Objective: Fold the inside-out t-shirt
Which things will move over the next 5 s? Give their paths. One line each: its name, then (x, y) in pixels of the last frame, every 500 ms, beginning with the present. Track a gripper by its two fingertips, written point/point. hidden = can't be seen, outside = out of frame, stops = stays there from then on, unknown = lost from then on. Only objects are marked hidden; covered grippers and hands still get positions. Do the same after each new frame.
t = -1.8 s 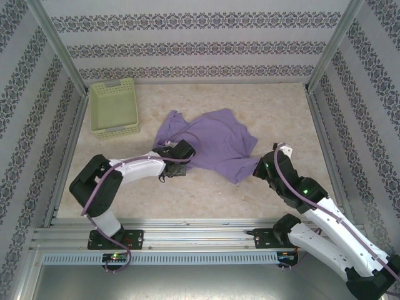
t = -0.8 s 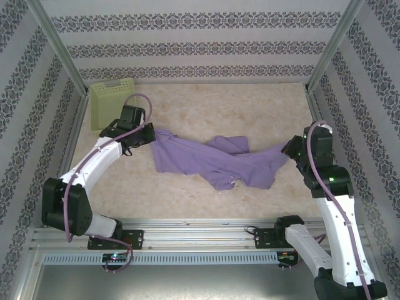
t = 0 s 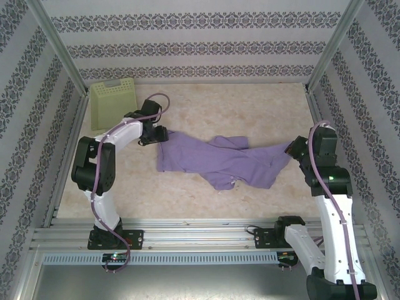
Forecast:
purple t-shirt: (221, 160) (221, 160) (225, 152) (229, 145) (228, 142) (227, 141) (224, 119) (222, 76) (219, 72) (213, 120) (213, 135)
robot's left gripper: (152, 141)/(163, 139) (157, 141)/(159, 141) (144, 103)/(144, 103) (138, 107)/(138, 107) (111, 71)/(111, 71) (98, 68)/(98, 68) (133, 69)/(133, 69) (105, 11)/(105, 11) (120, 66)/(120, 66) (143, 152)/(143, 152) (139, 165)/(139, 165)
robot's right gripper: (298, 142)/(298, 142) (297, 145)/(297, 145) (335, 109)/(335, 109) (342, 100)/(342, 100) (378, 71)/(378, 71) outside (336, 45)/(336, 45) outside (312, 51)/(312, 51) (282, 159)/(282, 159) (290, 181)/(290, 181)

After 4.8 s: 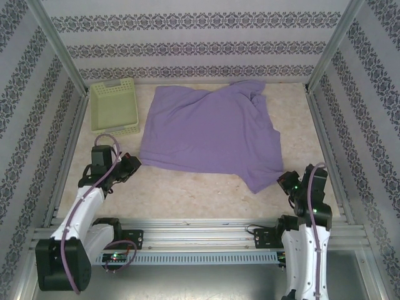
purple t-shirt: (211, 131) (215, 142) (219, 152) (219, 154) (220, 151) (220, 149) (220, 149) (220, 149) (219, 148) (217, 148) (216, 148)
robot's left gripper: (140, 162)/(140, 162) (136, 173)/(136, 173) (132, 177)/(132, 177) (140, 172)/(140, 171) (144, 150)/(144, 150) (147, 149)/(147, 149) (142, 146)/(155, 139) (160, 168)/(173, 165) (157, 163)/(171, 158) (155, 166)/(171, 161) (167, 157)/(183, 154)
robot's right gripper: (283, 176)/(283, 176) (298, 188)/(298, 188) (313, 196)/(313, 196) (303, 191)/(303, 191) (297, 167)/(297, 167) (293, 146)/(293, 146) (282, 136)/(295, 148) (264, 170)/(277, 182) (265, 171)/(278, 184) (270, 162)/(286, 176) (230, 153)/(250, 159)

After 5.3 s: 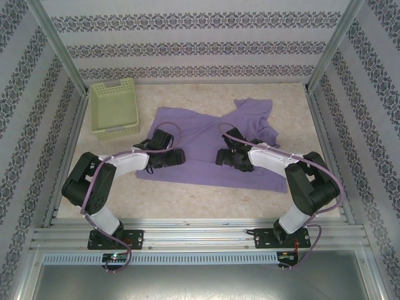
purple t-shirt: (215, 148) (214, 162) (215, 163) stops
robot's left gripper: (165, 162)/(181, 159) (164, 180)/(180, 177) (155, 143)/(173, 138) (159, 139)/(175, 133) (154, 142)/(169, 136) (152, 130)/(168, 124) (153, 124)/(167, 119) (154, 125)/(165, 123) (157, 128)/(159, 127) (154, 128)/(154, 127) (155, 128)/(155, 128)
robot's right gripper: (222, 160)/(242, 165) (228, 173)/(248, 179) (240, 137)/(261, 146) (239, 130)/(256, 140) (252, 131)/(266, 144) (258, 134)/(272, 149) (252, 127)/(270, 139) (253, 126)/(272, 137) (257, 115)/(275, 126) (256, 111)/(271, 119) (260, 110)/(271, 116)

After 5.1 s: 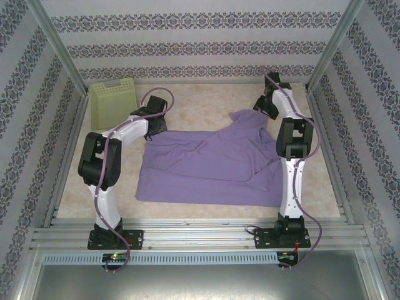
purple t-shirt: (217, 165) (217, 165) (217, 164) (216, 162) (214, 161) (212, 160) (213, 163) (214, 168) (214, 173) stops
robot's left gripper: (155, 128)/(155, 128) (155, 130)/(155, 130) (151, 129)/(151, 129) (148, 128)/(148, 128) (143, 127)/(143, 127) (143, 125)/(143, 125) (139, 132)/(140, 132) (141, 147)/(141, 147) (140, 156)/(140, 156) (139, 168)/(141, 167) (141, 153)/(150, 151)
robot's right gripper: (259, 111)/(270, 117) (260, 114)/(264, 116) (262, 104)/(262, 104) (264, 94)/(264, 94) (272, 88)/(272, 88) (265, 93)/(265, 93) (271, 107)/(271, 107) (277, 135)/(277, 135) (284, 149)/(284, 149) (281, 173)/(283, 175) (276, 158)/(284, 165)

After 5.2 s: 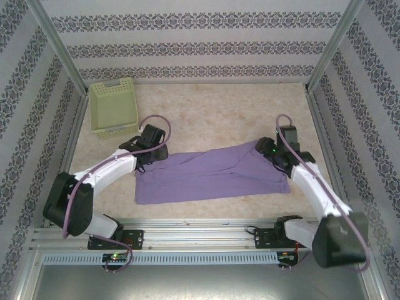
purple t-shirt: (214, 174) (214, 175) (214, 177) (214, 177) (213, 177) (212, 175) (204, 174) (201, 175) (204, 175) (218, 174) (227, 173)
robot's left gripper: (153, 152)/(163, 151) (145, 173)/(156, 171) (138, 170)/(151, 165) (145, 175)/(158, 172) (137, 173)/(152, 167) (143, 173)/(159, 166) (131, 169)/(147, 159) (129, 172)/(145, 162) (130, 172)/(146, 162) (135, 167)/(155, 161) (143, 172)/(163, 170)
robot's right gripper: (260, 145)/(270, 152) (253, 148)/(262, 156) (268, 147)/(278, 156) (251, 165)/(264, 173) (260, 163)/(278, 176) (263, 166)/(282, 177) (251, 166)/(270, 174) (251, 165)/(263, 170) (257, 167)/(257, 167) (275, 164)/(275, 164) (285, 151)/(285, 151)

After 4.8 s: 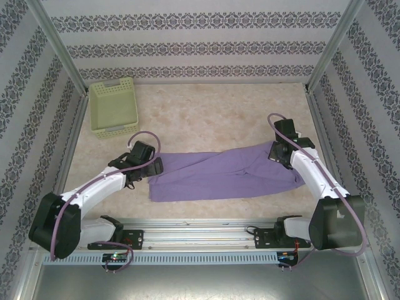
purple t-shirt: (227, 173) (227, 172) (219, 173) (209, 175) (201, 176) (198, 176) (196, 176) stops
robot's left gripper: (137, 169)/(157, 165) (152, 173)/(168, 172) (162, 174)/(172, 173) (159, 177)/(167, 176) (162, 177)/(169, 176) (160, 178)/(168, 177) (159, 178)/(167, 177) (157, 176)/(164, 175) (149, 169)/(162, 167) (183, 167)/(201, 170) (165, 174)/(167, 174)
robot's right gripper: (283, 157)/(283, 157) (281, 146)/(281, 146) (259, 147)/(259, 147) (229, 154)/(229, 154) (205, 157)/(205, 157) (186, 162)/(186, 162) (180, 163)/(180, 163) (171, 164)/(178, 165) (200, 152)/(211, 153) (228, 161)/(240, 164) (226, 163)/(238, 166)

